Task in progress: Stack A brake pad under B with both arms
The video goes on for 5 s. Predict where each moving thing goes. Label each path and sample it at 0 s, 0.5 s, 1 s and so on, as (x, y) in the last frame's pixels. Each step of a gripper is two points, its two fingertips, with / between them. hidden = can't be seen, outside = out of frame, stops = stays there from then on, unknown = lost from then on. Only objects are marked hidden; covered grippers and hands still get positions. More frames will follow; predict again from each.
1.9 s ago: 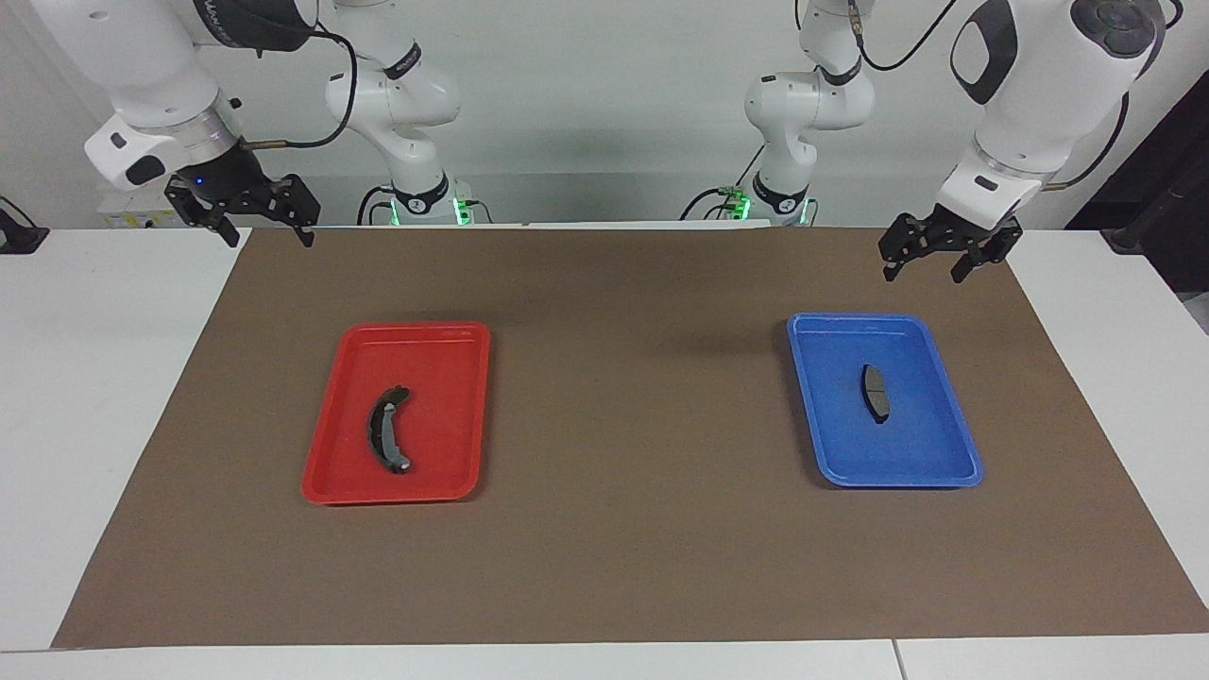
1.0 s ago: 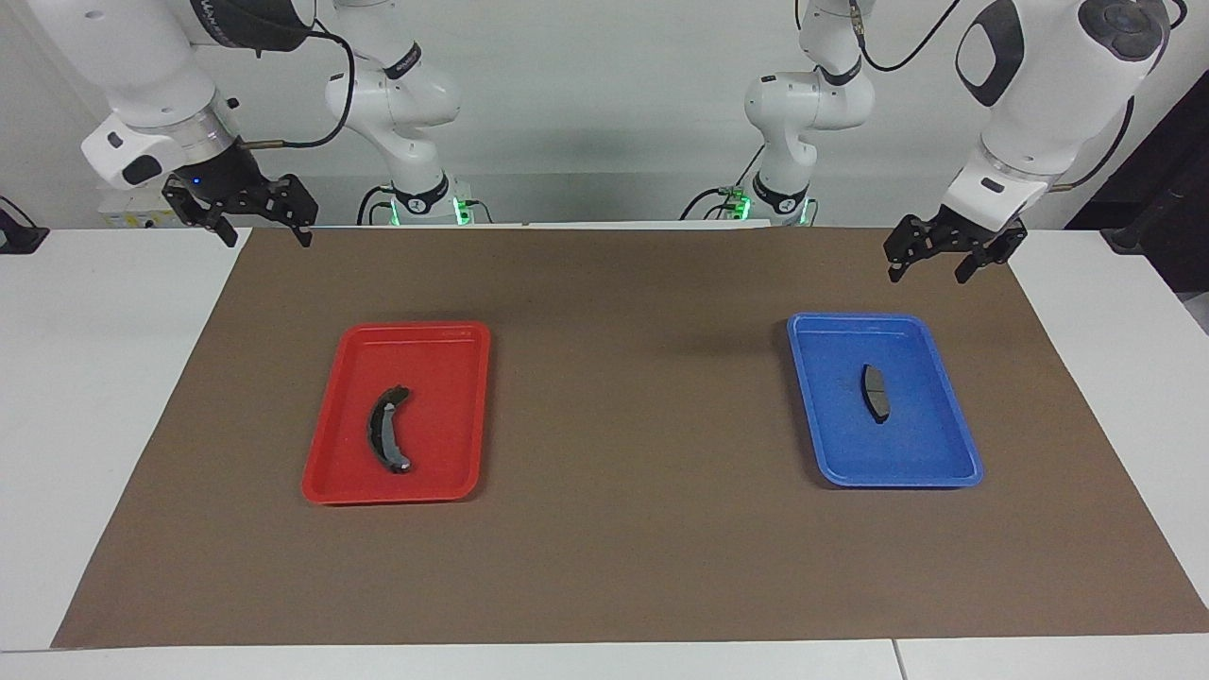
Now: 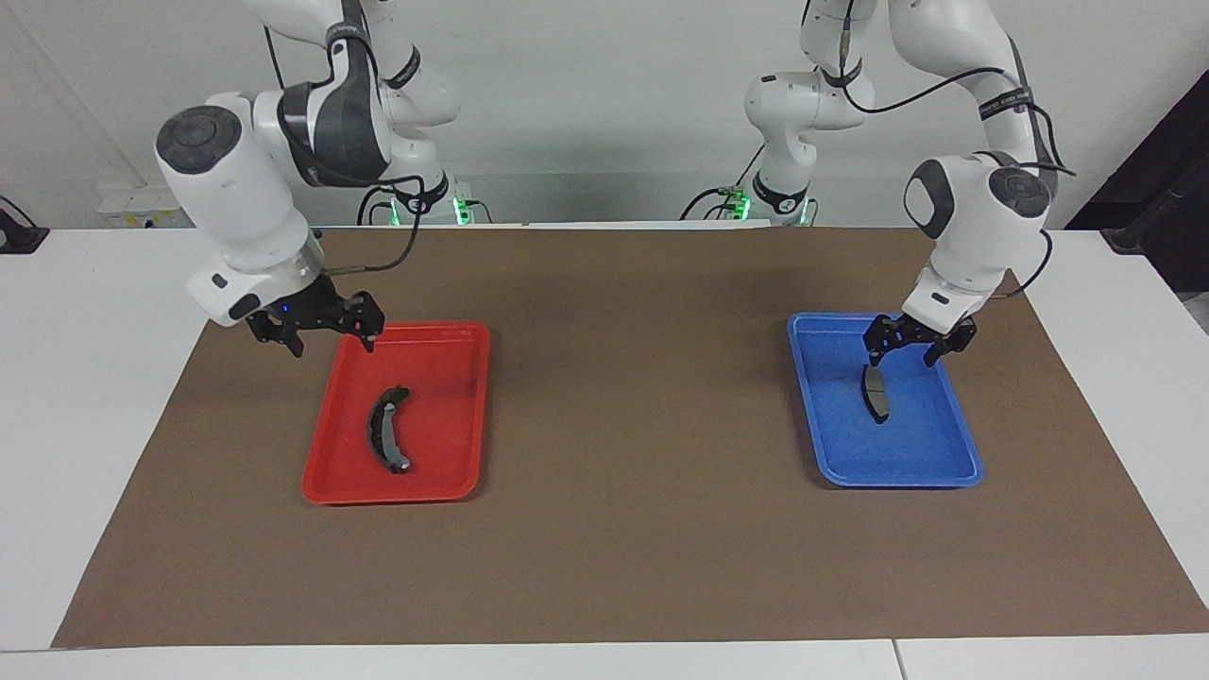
small flat dark brake pad: (875, 393) (875, 393) (875, 393) (878, 395) (884, 398) (871, 400) (749, 384) (650, 385) (599, 392) stops
robot's left gripper: (879, 362)/(930, 362) (855, 387)/(902, 386) (856, 393)/(891, 393) (863, 394)/(887, 394) (870, 397)/(891, 396) (872, 395)/(894, 394) (731, 381)/(755, 380) (606, 380)/(629, 379) (585, 394)/(607, 393) (585, 398)/(606, 396) (580, 401)/(623, 397)
robot's right gripper: (301, 348)/(367, 345) (346, 397)/(404, 393) (360, 419)/(414, 415) (365, 426)/(412, 421) (360, 427)/(405, 421) (360, 427)/(400, 422) (361, 427)/(399, 422) (365, 427)/(397, 423) (369, 427)/(392, 424) (364, 415)/(388, 412) (364, 401)/(389, 398)

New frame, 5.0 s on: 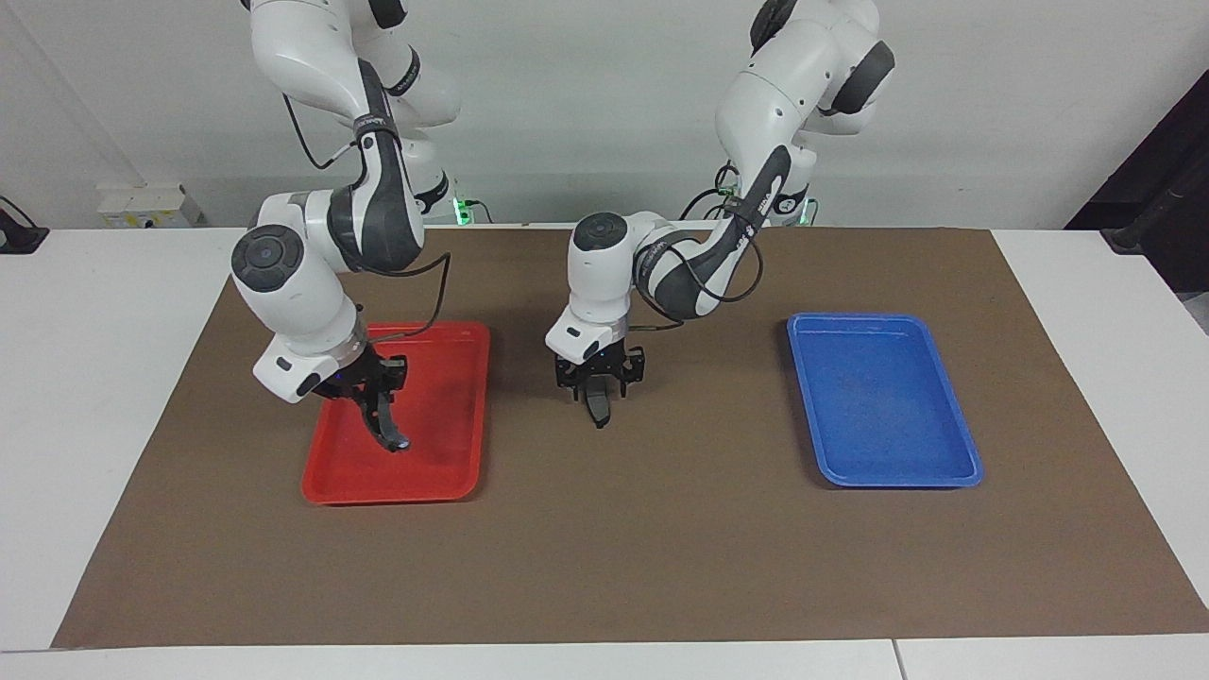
long curved grey brake pad: (385, 410) (405, 397) (508, 380) (563, 383) (581, 388) (593, 387) stops
robot's left gripper: (579, 401)/(621, 397) (631, 388)/(685, 379) (791, 343)/(854, 335) (922, 288)/(989, 282) (929, 270)/(995, 263) stops
robot's right gripper: (363, 401)/(389, 398) (383, 390)/(408, 386) (495, 368)/(519, 366) (545, 375)/(567, 373) (564, 384)/(586, 383) (573, 380)/(594, 379) (576, 385)/(598, 384) (576, 386)/(597, 385) (566, 386)/(608, 383) (479, 359)/(537, 359) (336, 300)/(401, 300)

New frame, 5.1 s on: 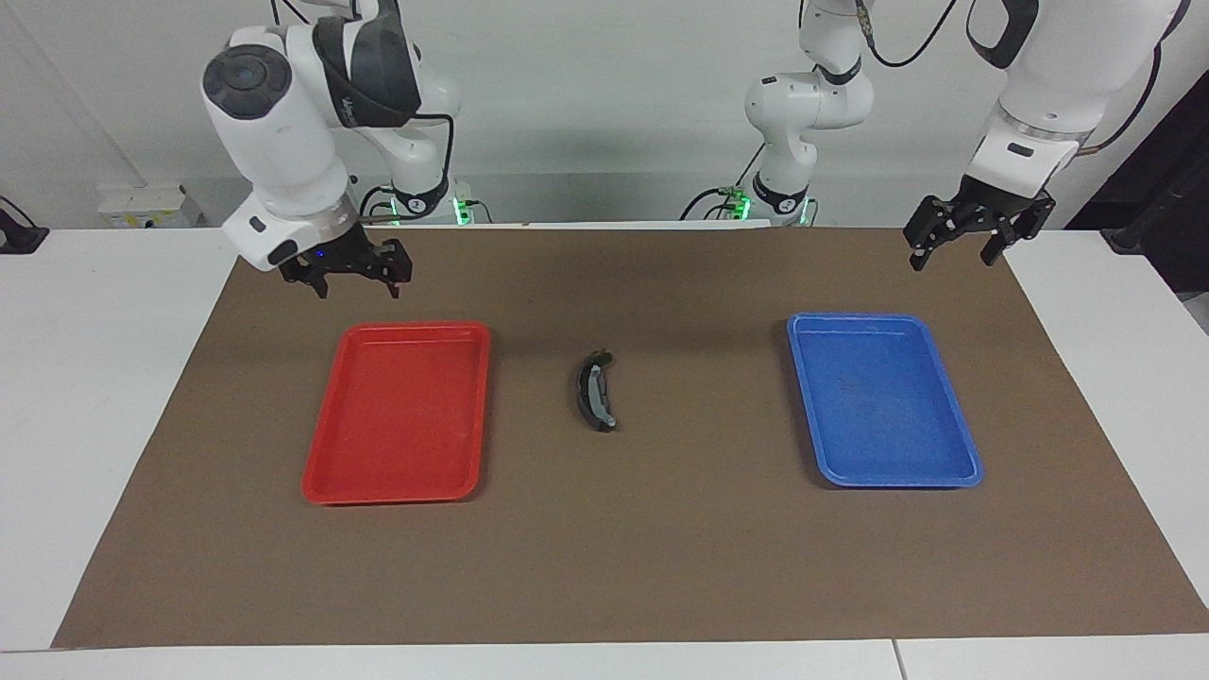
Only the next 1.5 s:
robot's right gripper: (325, 291)/(391, 291) (253, 230)/(322, 230) (239, 226)/(306, 225) (237, 232)/(305, 232)

